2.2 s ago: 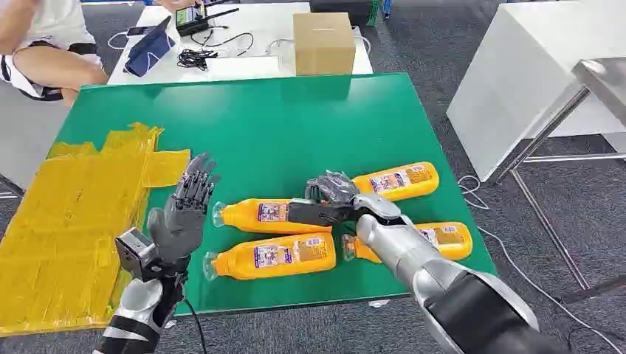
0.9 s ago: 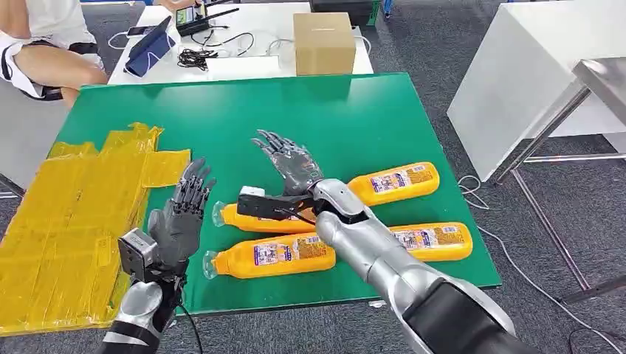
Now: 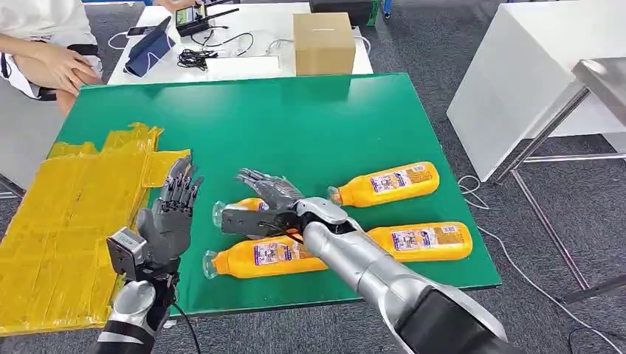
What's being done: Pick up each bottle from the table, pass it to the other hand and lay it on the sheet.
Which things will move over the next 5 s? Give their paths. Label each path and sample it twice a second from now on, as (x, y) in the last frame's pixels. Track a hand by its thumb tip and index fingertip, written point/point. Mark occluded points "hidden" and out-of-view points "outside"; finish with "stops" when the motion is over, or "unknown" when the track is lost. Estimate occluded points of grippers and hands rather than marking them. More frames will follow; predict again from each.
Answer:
orange detergent bottle: (275, 215) (275, 215) (276, 217) (276, 220) (280, 216) (289, 203) (317, 140) (357, 128) (302, 159) (223, 199) (214, 208)
orange detergent bottle: (274, 256) (275, 260) (275, 264) (275, 268) stops
left robot hand: (184, 217)/(202, 178) (185, 217)/(203, 179) (185, 218)/(203, 180) (185, 219)/(203, 180) (185, 220)/(203, 181) (186, 221)/(203, 183) (183, 223)/(198, 187) (201, 225)/(198, 190) (215, 225)/(206, 181) (225, 223)/(214, 168) (233, 224)/(229, 176)
right robot hand: (250, 212)/(236, 177) (273, 223)/(267, 186) (281, 227)/(274, 193) (289, 230)/(281, 200) (295, 228)/(288, 200) (299, 217)/(297, 189) (309, 179)/(336, 145) (332, 167)/(377, 141) (297, 199)/(322, 159) (246, 240)/(245, 179) (247, 239)/(238, 184)
human hand on the left: (93, 66)/(100, 81) (95, 59)/(97, 74) (105, 50)/(109, 63) (115, 42)/(122, 52) (122, 39)/(131, 45) (125, 42)/(134, 45) (120, 46)/(131, 51) stops

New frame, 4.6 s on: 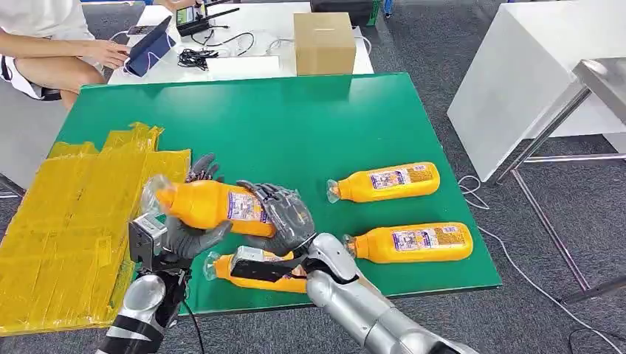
orange detergent bottle: (215, 207) (214, 208) (215, 207) (212, 203) (188, 186) (164, 171) (142, 180) (132, 199) (129, 210) stops
left robot hand: (230, 224)/(223, 178) (234, 224)/(231, 176) (235, 222)/(233, 180) (231, 215)/(228, 179) (212, 176)/(196, 157) (181, 185)/(183, 149) (156, 197)/(166, 158) (150, 213)/(158, 176) (154, 220)/(158, 181) (168, 217)/(165, 174) (195, 203)/(179, 173)
right robot hand: (246, 239)/(238, 183) (247, 240)/(239, 185) (247, 240)/(240, 183) (245, 239)/(243, 177) (262, 217)/(289, 145) (282, 199)/(328, 124) (287, 201)/(334, 124) (288, 203)/(332, 126) (286, 207)/(323, 130) (281, 214)/(309, 138) (270, 248)/(272, 174)

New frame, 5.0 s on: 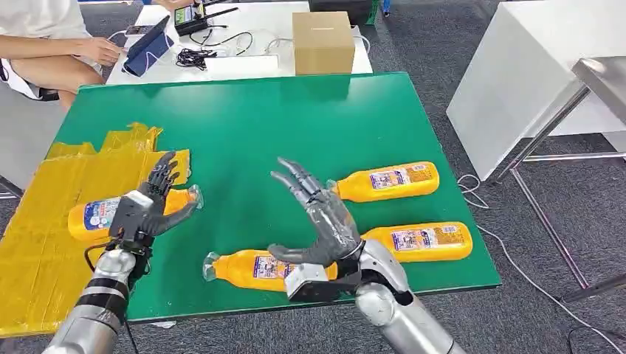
orange detergent bottle: (132, 213) (132, 212) (133, 212) (133, 212) (133, 212) (133, 212) (115, 194) (104, 166) (120, 100) (131, 59) (133, 67)
orange detergent bottle: (275, 271) (275, 271) (279, 263) (284, 254) (287, 247) (290, 242) (288, 238) (287, 234) (285, 227) (282, 230) (279, 233)
orange detergent bottle: (411, 243) (411, 243) (412, 243) (413, 243) (412, 239) (411, 236) (410, 233) stops
left robot hand: (195, 203)/(179, 173) (174, 210)/(162, 171) (174, 214)/(163, 175) (174, 217)/(163, 178) (175, 217)/(166, 177) (178, 218)/(168, 177) (182, 218)/(173, 177) (187, 217)/(179, 176) (193, 214)/(188, 170) (197, 214)/(192, 169) (200, 212)/(195, 168)
right robot hand: (270, 248)/(272, 174) (272, 284)/(253, 222) (280, 281)/(265, 228) (289, 279)/(277, 234) (293, 270)/(278, 232) (296, 262)/(283, 225) (294, 258)/(282, 220) (291, 252)/(281, 215) (290, 245)/(277, 210) (289, 247)/(275, 212) (289, 252)/(271, 217)
human hand on the left: (114, 44)/(125, 52) (116, 44)/(127, 51) (115, 41)/(125, 47) (113, 37)/(122, 44) (78, 106)/(93, 127) (104, 171)/(108, 199) (92, 166)/(90, 193) (87, 148)/(80, 175) (108, 84)/(108, 113) (117, 61)/(141, 90) (110, 63)/(125, 83)

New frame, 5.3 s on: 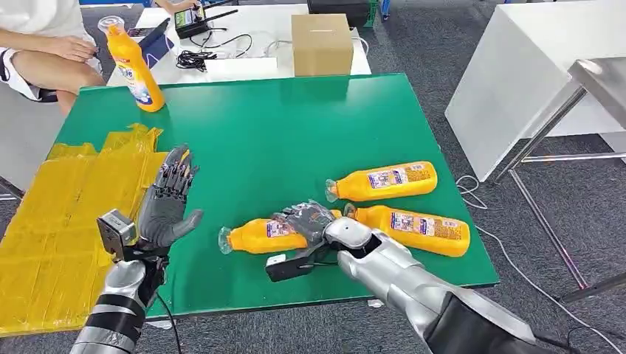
orange detergent bottle: (281, 233) (285, 230) (285, 230) (285, 229) (288, 220) (290, 199) (284, 191) (271, 193) (258, 194) (236, 208) (233, 210)
left robot hand: (202, 212)/(197, 168) (201, 216)/(196, 173) (197, 219)/(192, 174) (197, 221)/(192, 175) (197, 223)/(192, 175) (197, 226)/(192, 177) (203, 229)/(199, 176) (212, 230)/(210, 175) (221, 231)/(221, 173) (225, 232)/(229, 172) (225, 234)/(231, 174)
right robot hand: (291, 255)/(273, 216) (291, 248)/(282, 204) (294, 247)/(285, 207) (296, 245)/(286, 212) (296, 238)/(293, 205) (296, 223)/(306, 189) (288, 220)/(304, 182) (275, 224)/(292, 180) (261, 229)/(280, 179) (245, 244)/(259, 189) (241, 247)/(255, 192)
human hand on the left: (90, 44)/(96, 53) (95, 51)/(104, 66) (99, 54)/(108, 70) (100, 55)/(110, 71) (99, 54)/(109, 71) (98, 53)/(108, 70) (98, 53)/(108, 69) (98, 53)/(108, 69) (98, 53)/(108, 69) (102, 47)/(114, 60) (110, 38)/(124, 44)

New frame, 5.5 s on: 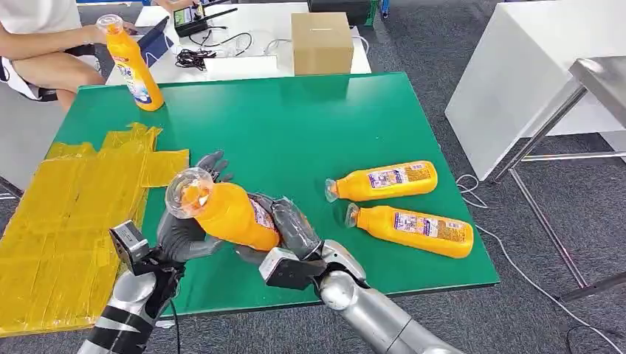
orange detergent bottle: (230, 212) (231, 212) (238, 204) (241, 194) (231, 194) (206, 210) (204, 212) (202, 215) (192, 204) (159, 188) (174, 215)
left robot hand: (225, 237)/(233, 176) (225, 236)/(232, 176) (228, 229)/(228, 172) (226, 229)/(223, 172) (225, 231)/(223, 173) (224, 236)/(232, 177) (225, 237)/(231, 187) (226, 238)/(231, 198) (214, 221)/(209, 185) (185, 198)/(170, 168) (172, 235)/(194, 195)
right robot hand: (238, 249)/(250, 196) (237, 248)/(252, 195) (241, 242)/(262, 193) (241, 233)/(267, 184) (235, 234)/(255, 184) (222, 249)/(227, 194) (223, 250)/(224, 191) (224, 251)/(221, 189) (239, 247)/(237, 172) (275, 228)/(299, 152) (309, 221)/(337, 147)

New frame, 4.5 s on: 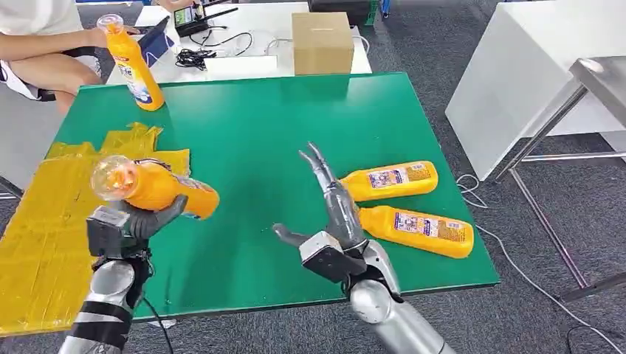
orange detergent bottle: (159, 188) (174, 215) (139, 218) (132, 218) (135, 218) (138, 218) (142, 218) (144, 216) stops
left robot hand: (185, 198)/(170, 168) (172, 235)/(194, 195) (153, 232)/(164, 193) (149, 232)/(159, 194) (156, 230)/(162, 189) (164, 229)/(165, 183) (173, 225)/(169, 177) (183, 218)/(173, 167) (187, 202)/(155, 148) (191, 197)/(146, 145) (196, 203)/(151, 153)
right robot hand: (275, 228)/(299, 152) (309, 221)/(337, 147) (323, 224)/(354, 152) (324, 223)/(356, 152) (323, 223)/(356, 152) (323, 223)/(355, 152) (324, 221)/(357, 152) (329, 218)/(362, 151) (339, 219)/(363, 154) (361, 205)/(374, 148) (388, 181)/(394, 135)
human hand on the left: (119, 30)/(139, 31) (119, 30)/(138, 31) (114, 34)/(133, 36) (117, 33)/(134, 36) (117, 33)/(134, 34) (117, 32)/(133, 32) (116, 30)/(131, 28) (115, 29)/(129, 25) (116, 28)/(131, 24) (101, 40)/(114, 44) (76, 60)/(84, 77)

